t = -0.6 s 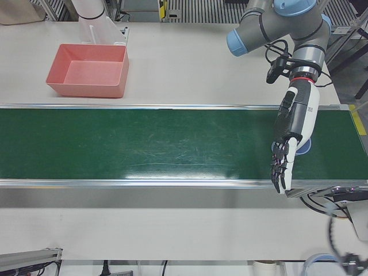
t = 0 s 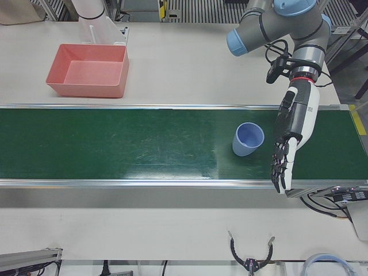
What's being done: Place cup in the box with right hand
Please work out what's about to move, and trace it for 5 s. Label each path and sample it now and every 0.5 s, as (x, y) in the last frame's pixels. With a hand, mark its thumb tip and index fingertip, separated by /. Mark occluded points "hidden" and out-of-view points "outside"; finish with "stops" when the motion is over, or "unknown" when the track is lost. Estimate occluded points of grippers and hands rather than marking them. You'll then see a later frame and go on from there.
blue plastic cup: (248, 139) (213, 139) (178, 139) (143, 139) (109, 138) (75, 138) (42, 138) (9, 137) hidden hidden hidden

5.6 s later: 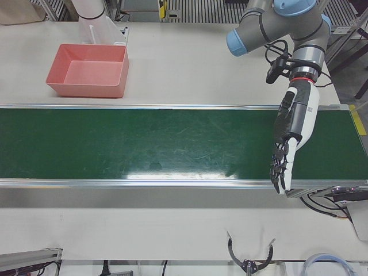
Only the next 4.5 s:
blue plastic cup: hidden hidden hidden hidden (52, 50) (73, 65) (89, 76) (93, 76) (97, 76) (99, 76)
left robot hand: outside outside outside outside (56, 34)/(61, 56) (49, 22)/(56, 52) (44, 13)/(52, 50) outside outside outside

